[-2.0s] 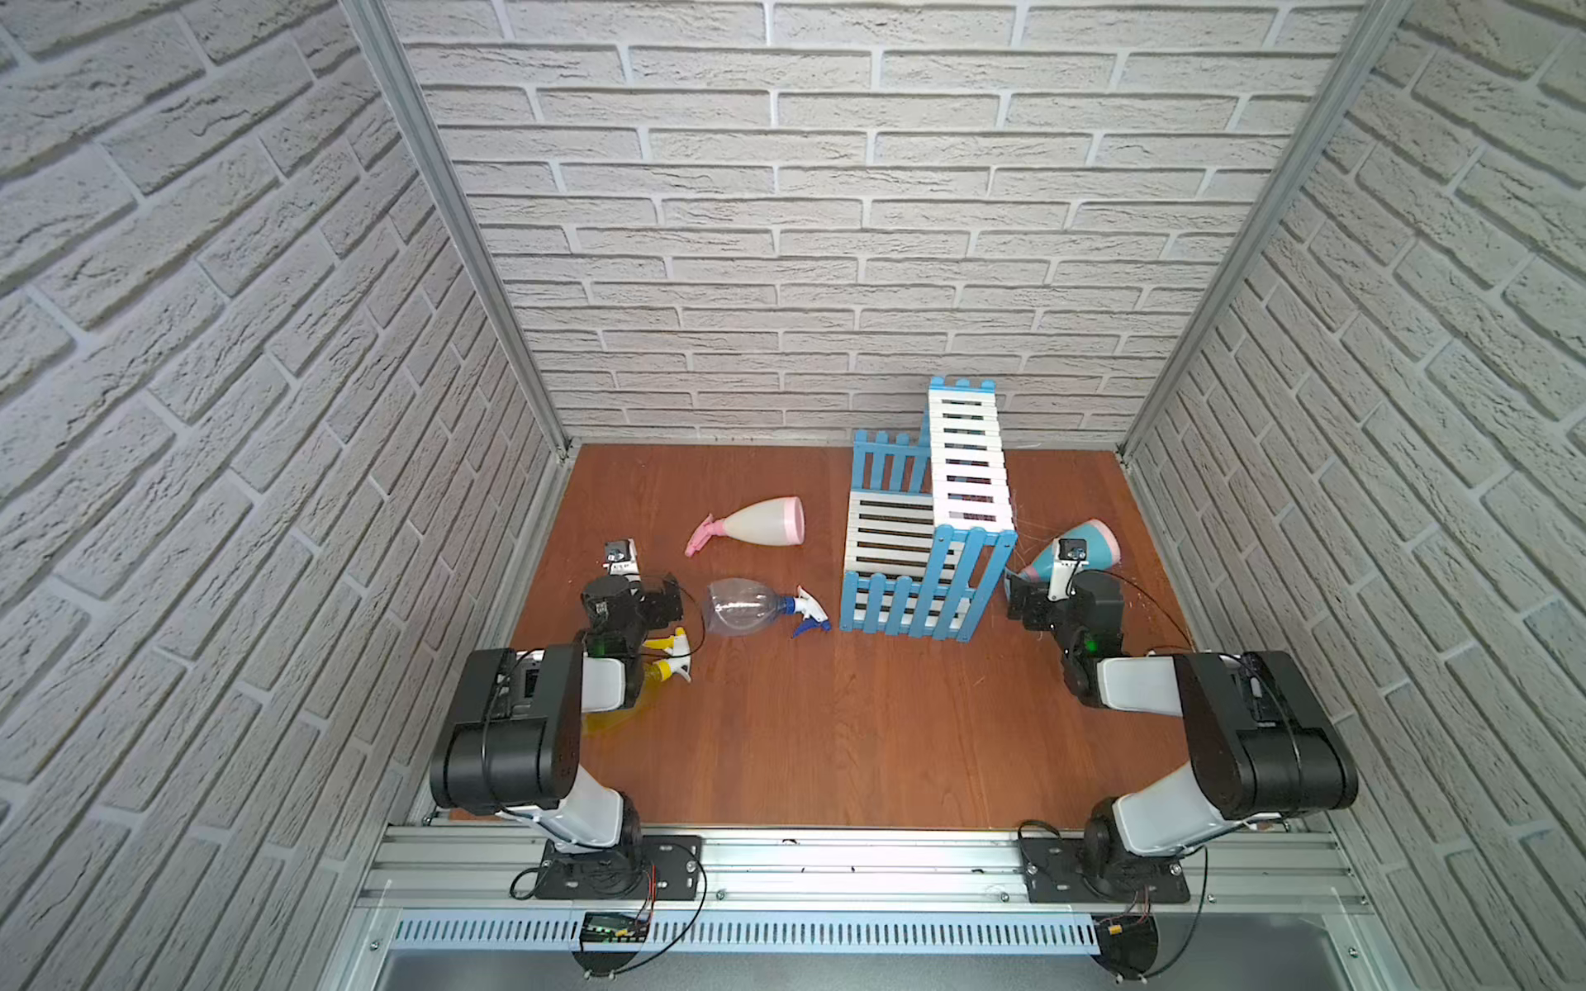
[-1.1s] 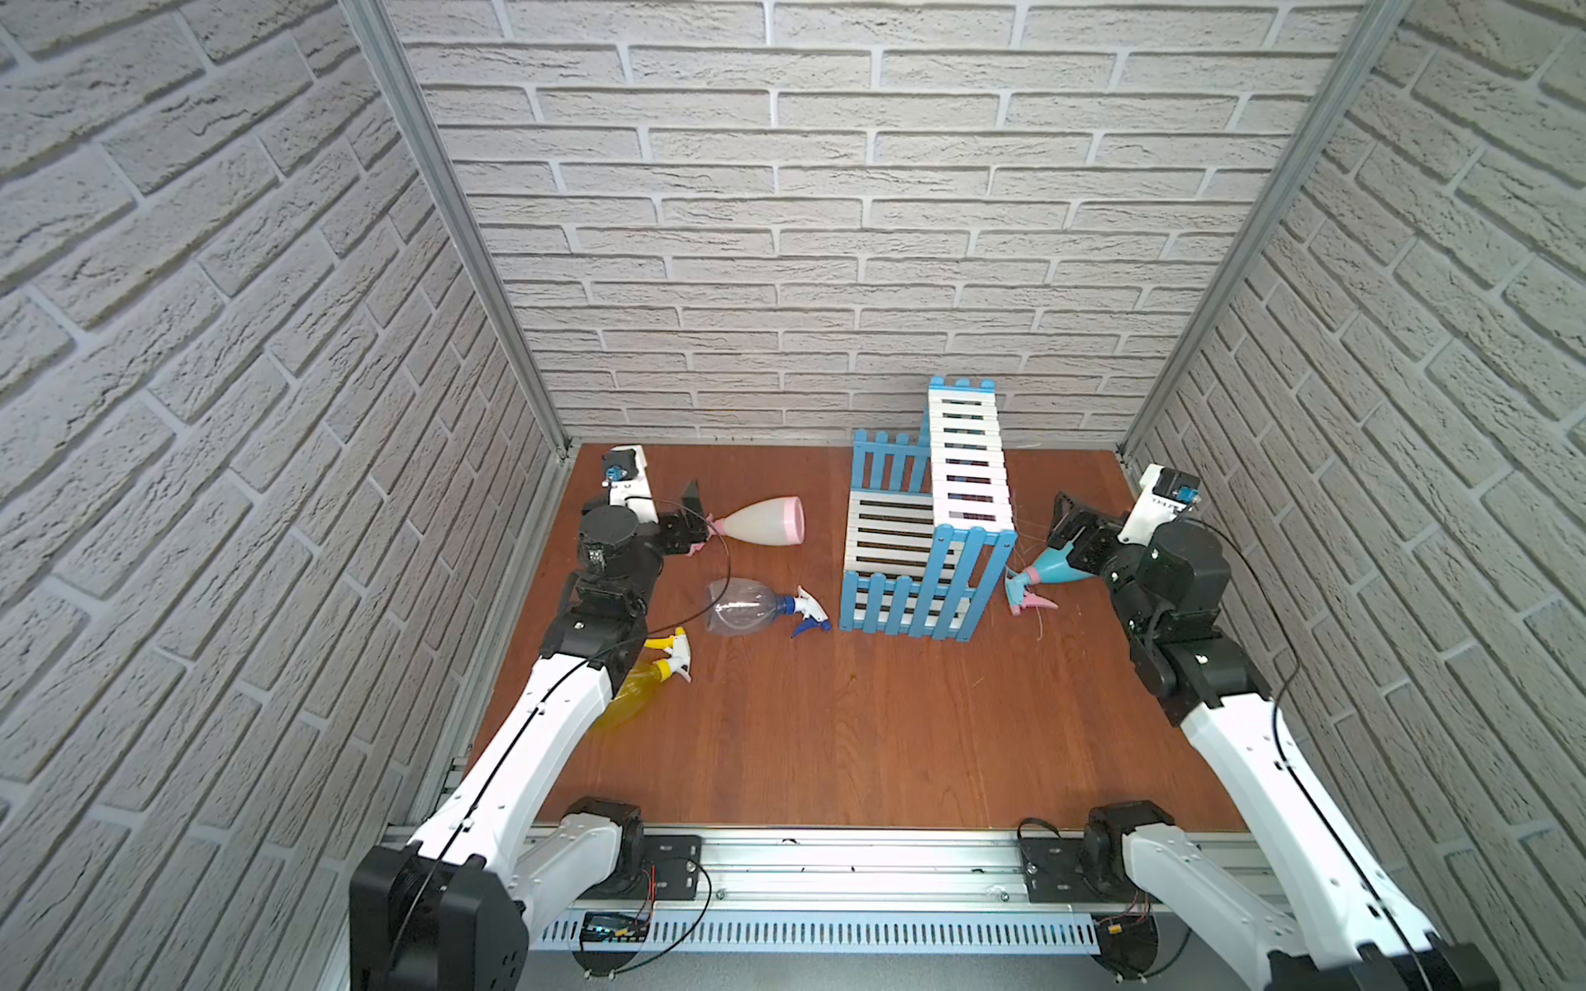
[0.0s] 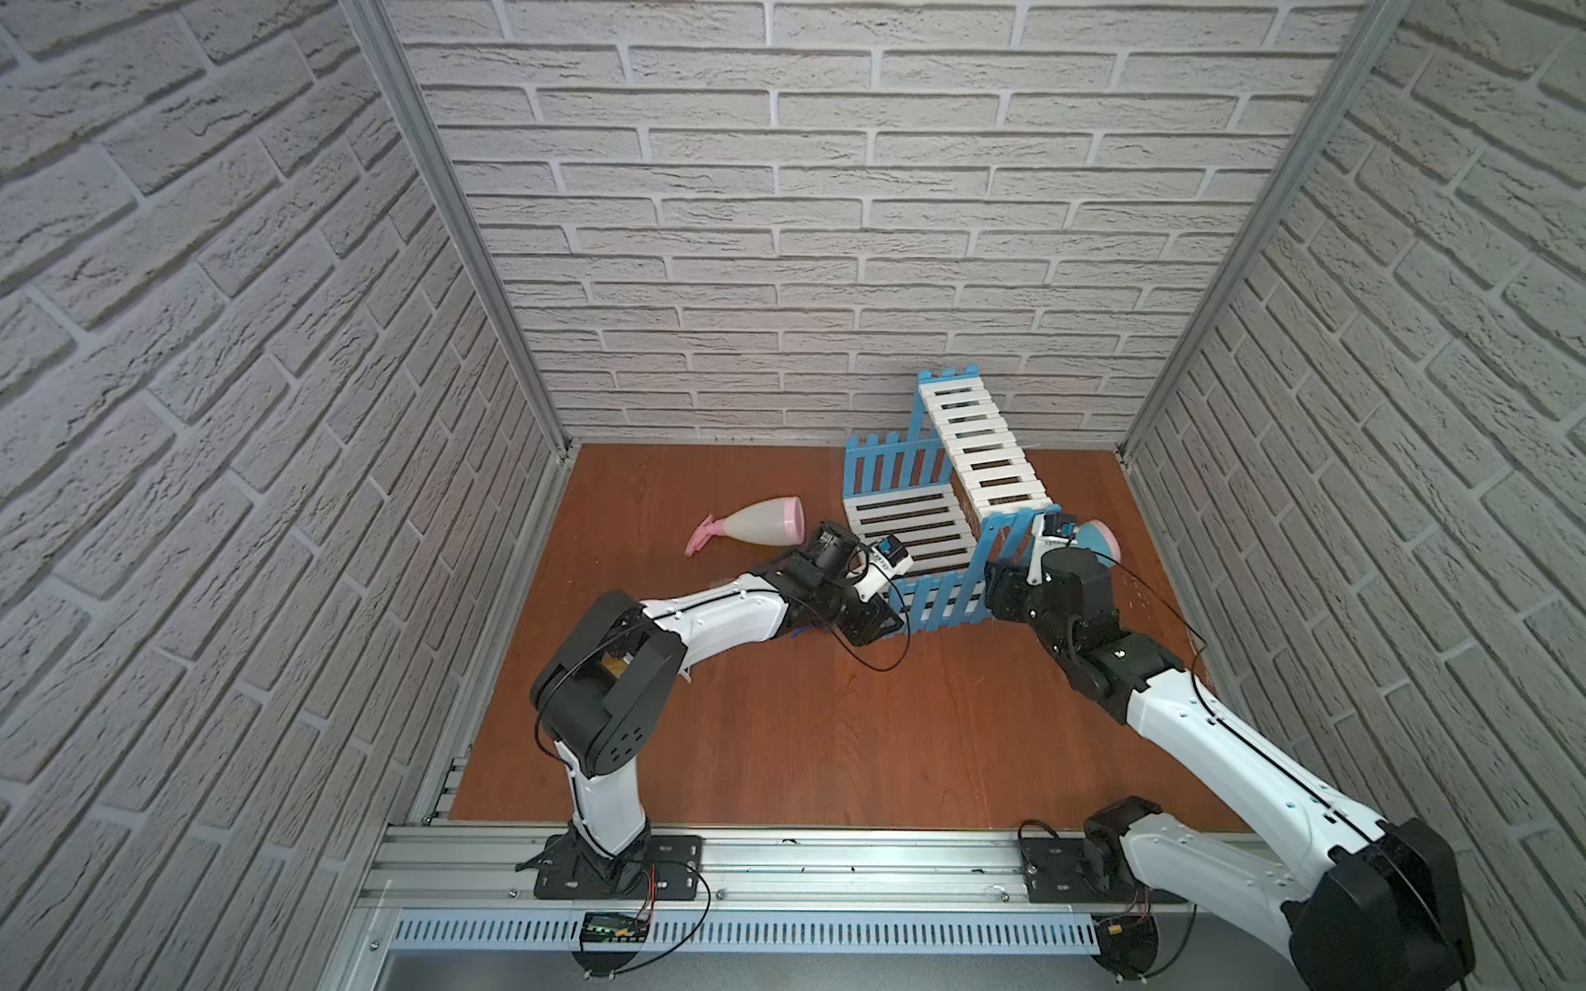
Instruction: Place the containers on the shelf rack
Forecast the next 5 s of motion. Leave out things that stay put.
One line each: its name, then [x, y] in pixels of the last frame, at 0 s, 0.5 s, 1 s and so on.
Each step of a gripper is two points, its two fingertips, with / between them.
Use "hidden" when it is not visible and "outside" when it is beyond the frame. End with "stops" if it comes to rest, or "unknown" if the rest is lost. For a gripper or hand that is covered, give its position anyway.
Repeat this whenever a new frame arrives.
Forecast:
blue and white slatted shelf rack: [944, 520] [944, 520] [944, 520] [944, 520] [943, 520] [927, 520] [912, 515] stops
robot's left gripper: [889, 611]/[903, 628] [915, 614]/[942, 646] [776, 488]/[824, 507] [809, 482]/[845, 500] [828, 500]/[836, 506] [805, 535]/[812, 538] [801, 571]/[810, 574] [772, 549]/[820, 564] [669, 552]/[725, 555] [683, 567]/[737, 572] [686, 569]/[741, 575]
robot's right gripper: [988, 565]/[1023, 571] [1019, 558]/[1061, 570] [1013, 569]/[1074, 580] [999, 541]/[1061, 554] [1005, 533]/[1048, 544] [993, 505]/[1028, 512] [972, 472]/[1009, 475] [1003, 480]/[1065, 485] [1069, 584]/[1099, 619] [1062, 593]/[1077, 625] [1063, 585]/[1072, 606]

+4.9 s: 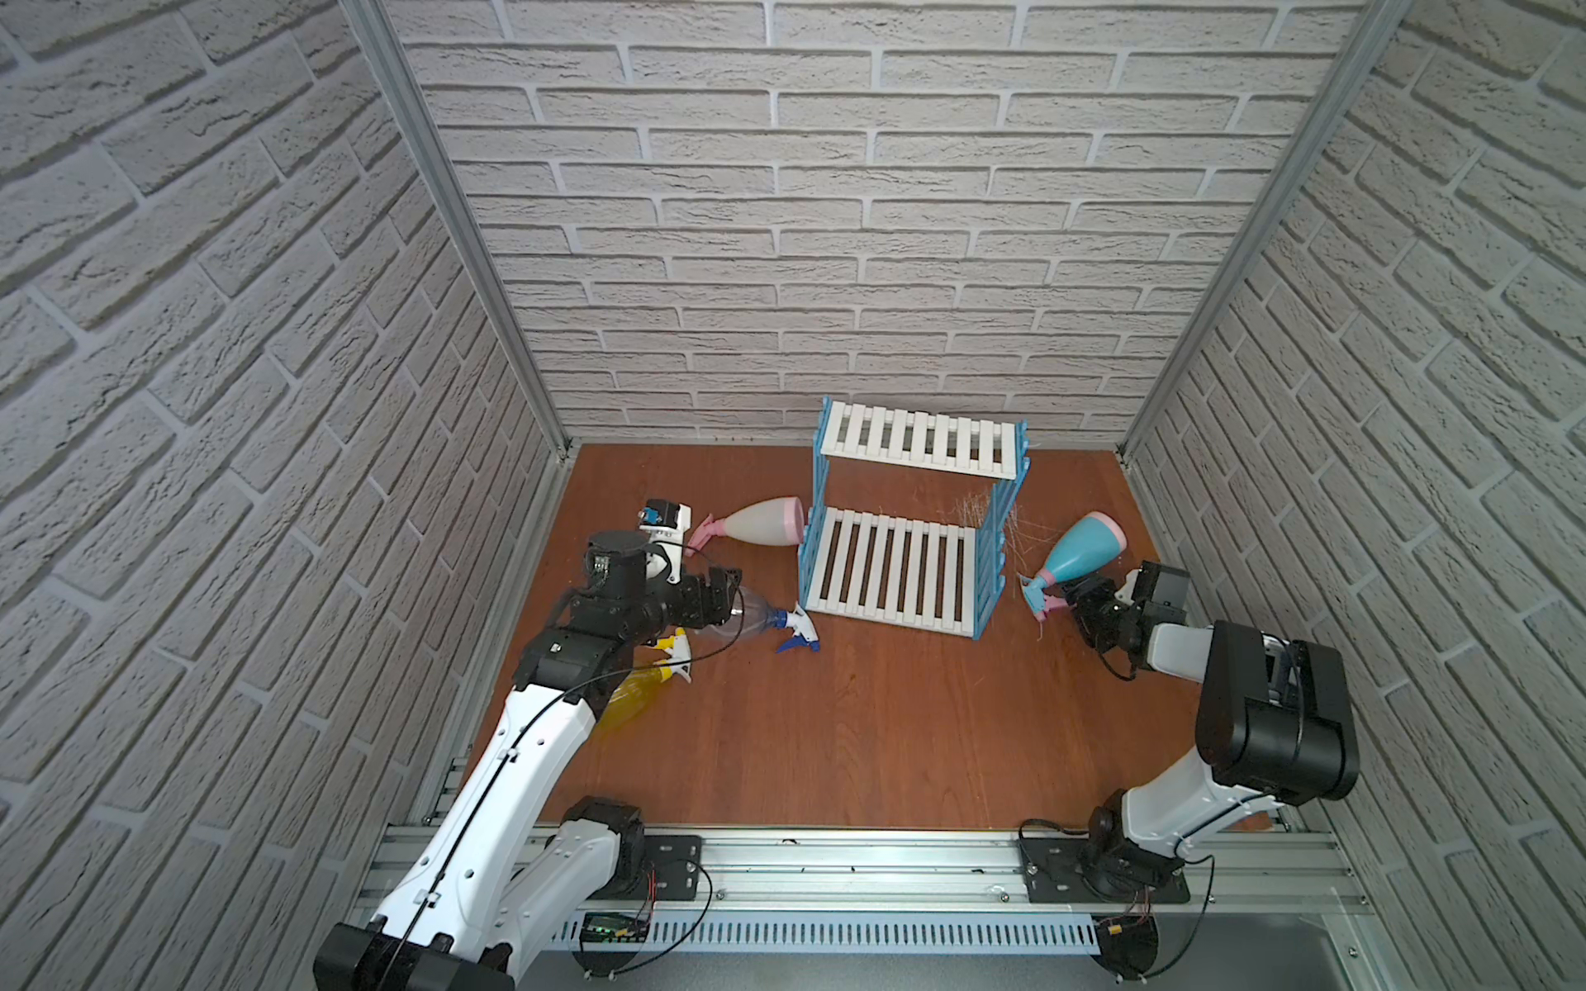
blue spray bottle with pink trim: [1075, 555] [1075, 555] [1085, 548] [1129, 457] [961, 483] [909, 512] [887, 525] [890, 523] [885, 535] [815, 509] [829, 464]
robot's left gripper: [686, 569]/[740, 575] [686, 570]/[741, 577] [688, 569]/[743, 577] [738, 559]/[788, 601] [807, 542]/[839, 617] [872, 565]/[889, 636] [889, 580]/[899, 615] [895, 573]/[900, 589] [883, 563]/[888, 575] [787, 503]/[798, 511] [801, 441]/[813, 445]
robot's right gripper: [1062, 586]/[1073, 610] [1066, 590]/[1070, 599] [1093, 579]/[1095, 584] [1150, 498]/[1154, 502] [1006, 500]/[1008, 503] [943, 534]/[946, 539] [933, 540]/[935, 544] [931, 537]/[933, 542] [923, 520]/[938, 557] [964, 502]/[989, 519] [918, 602]/[949, 566]

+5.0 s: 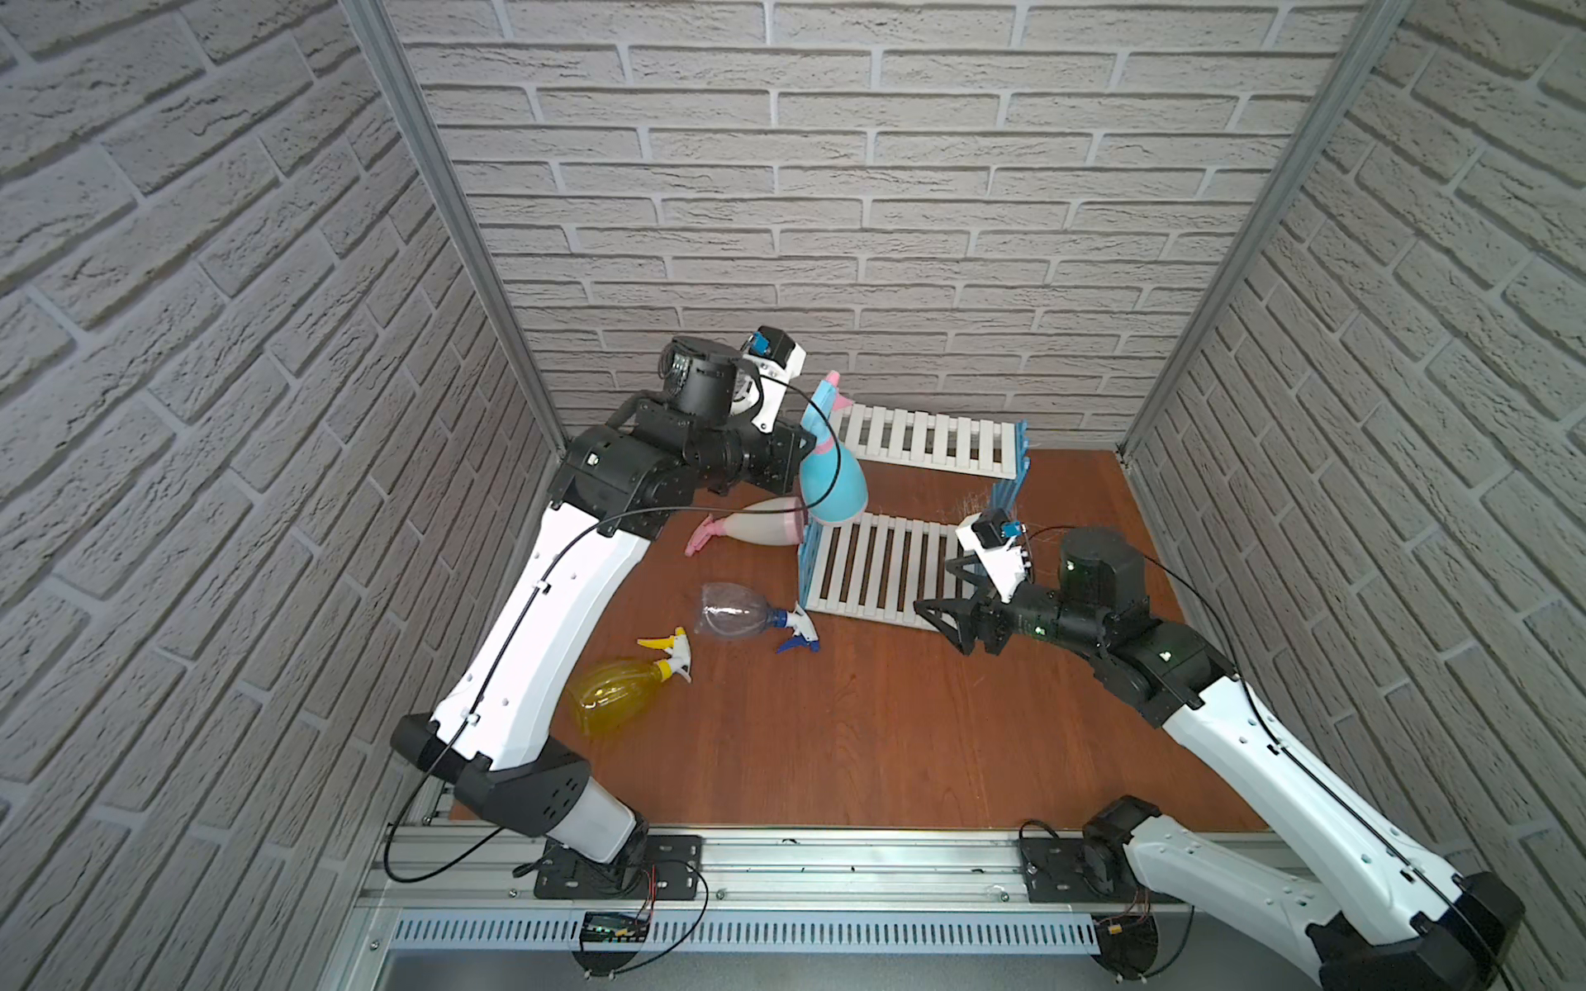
blue spray bottle with pink trim: [830, 461] [837, 415] [846, 389] [850, 386] [850, 384] [855, 382] [857, 386] [857, 398] [855, 414] [866, 403] [870, 387]
robot's left gripper: [802, 438]/[813, 442] [810, 382]/[821, 385] [819, 366]/[831, 370] [826, 366]/[837, 370] [827, 361]/[839, 365] [832, 357]/[843, 361] [833, 361]/[844, 365] [832, 379]/[842, 382] [833, 385]/[843, 389] [794, 376]/[858, 400] [701, 446]/[772, 471]
robot's right gripper: [915, 605]/[946, 567] [903, 601]/[935, 558] [905, 604]/[939, 565] [903, 604]/[937, 567] [904, 608]/[940, 573] [904, 610]/[940, 577] [900, 536]/[951, 499] [833, 439]/[883, 393] [834, 435]/[865, 398] [844, 422]/[876, 394] [858, 395]/[890, 374]

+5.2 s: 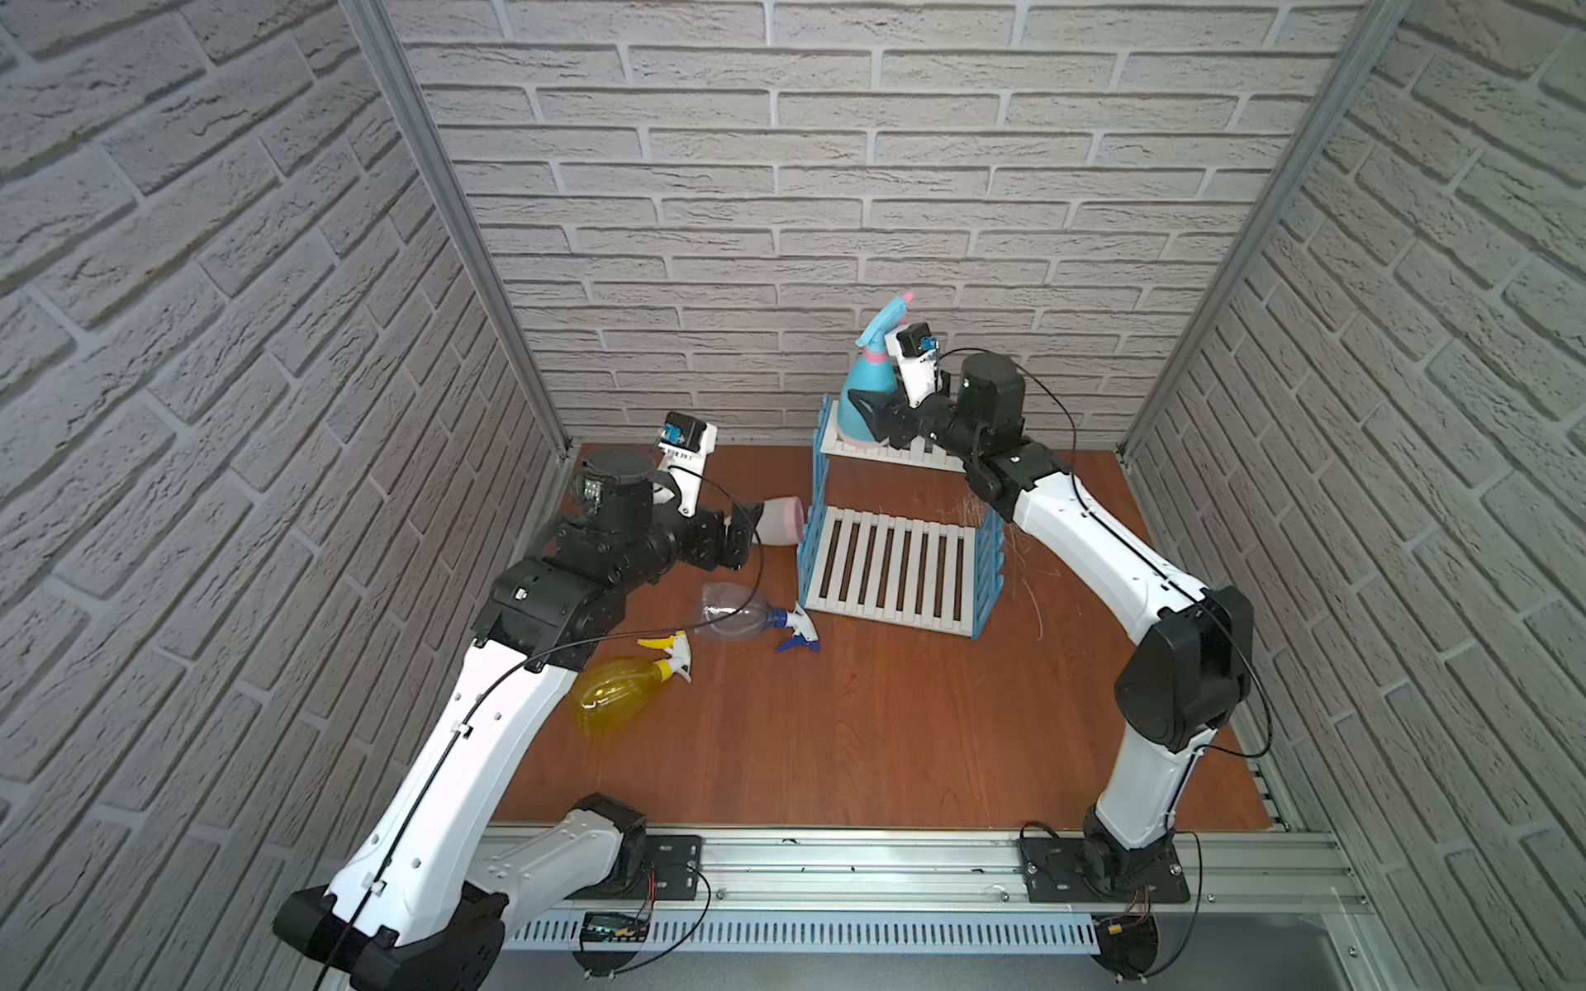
clear spray bottle with blue trigger: [751, 614] [751, 614] [751, 614] [751, 614] [751, 614] [751, 614] [750, 615] [753, 629] [764, 657] [773, 664] [776, 666]
robot's left gripper: [690, 483]/[760, 506] [683, 508]/[752, 530] [685, 512]/[753, 533] [670, 554]/[735, 559] [651, 588]/[699, 560] [659, 592]/[702, 561] [661, 593]/[704, 562] [651, 594]/[698, 566] [699, 620]/[752, 609] [738, 642]/[791, 654] [747, 656]/[798, 679]
robot's right gripper: [851, 393]/[883, 371] [840, 405]/[881, 374] [846, 421]/[892, 388] [892, 460]/[942, 419] [856, 650]/[885, 614] [821, 668]/[843, 646] [806, 652]/[821, 638] [812, 647]/[819, 641] [837, 656]/[844, 649] [847, 647]/[853, 640] [853, 646]/[859, 638]

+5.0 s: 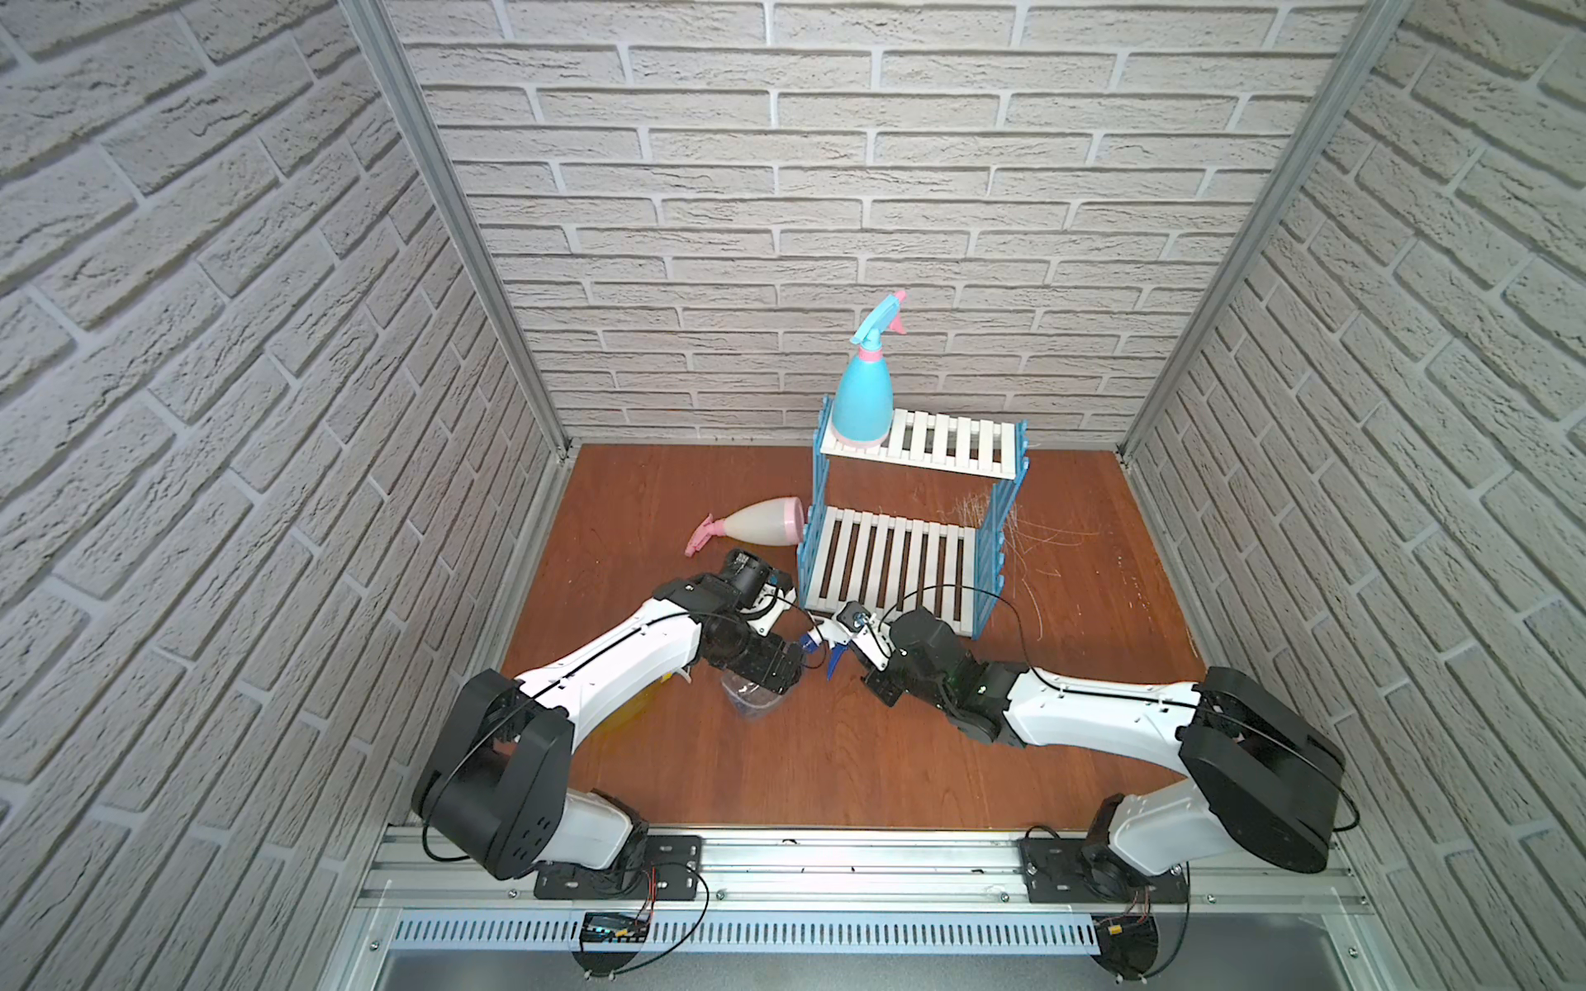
clear spray bottle with blue trigger: [776, 666] [781, 674] [785, 639] [801, 617] [806, 620] [816, 621] [828, 649] [832, 670] [835, 684] [829, 634] [825, 586]
robot's left gripper: [747, 656]/[798, 679] [759, 666]/[799, 691] [752, 641]/[796, 663] [774, 614]/[817, 636] [785, 619]/[826, 643] [766, 616]/[819, 645] [782, 560]/[818, 589] [821, 602]/[830, 617] [824, 610]/[828, 616] [816, 608]/[824, 614] [820, 547]/[830, 551]
robot's right gripper: [853, 646]/[859, 638] [859, 647]/[868, 636] [866, 625]/[908, 596] [831, 628]/[855, 605] [839, 612]/[849, 602] [855, 599]/[857, 596] [863, 604]/[862, 599] [867, 629]/[865, 624] [865, 628]/[862, 613] [891, 623]/[917, 574] [936, 597]/[986, 560]

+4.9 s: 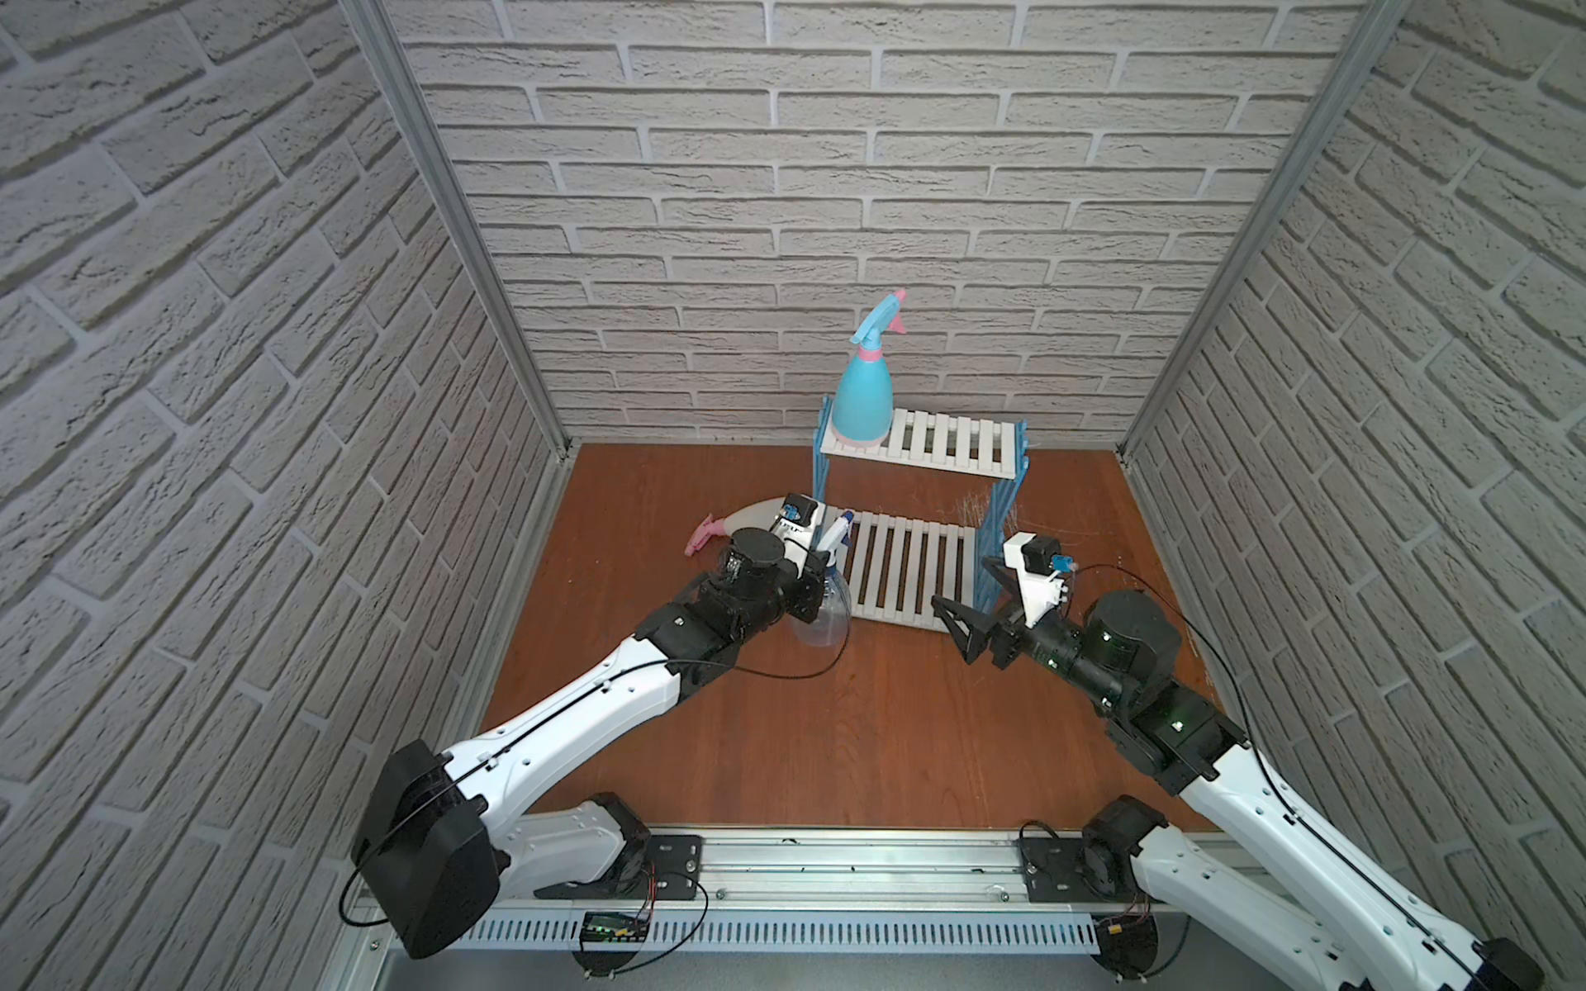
clear spray bottle with blue trigger: [823, 592] [832, 562] [840, 532] stops
robot's left gripper: [817, 552]/[827, 557] [824, 523]/[834, 527] [835, 498]/[844, 502] [843, 494]/[852, 497] [848, 495]/[857, 499] [844, 494]/[861, 502] [833, 491]/[865, 504] [780, 500]/[824, 515] [597, 621]/[652, 588] [564, 700]/[611, 645] [596, 690]/[631, 649]
robot's right gripper: [932, 600]/[981, 562] [944, 591]/[996, 556] [946, 588]/[1000, 555] [951, 592]/[1006, 559] [958, 593]/[1014, 560] [959, 594]/[1015, 561] [959, 594]/[1015, 562] [963, 593]/[1021, 561] [915, 617]/[962, 582] [877, 645]/[918, 604] [846, 662]/[883, 619]

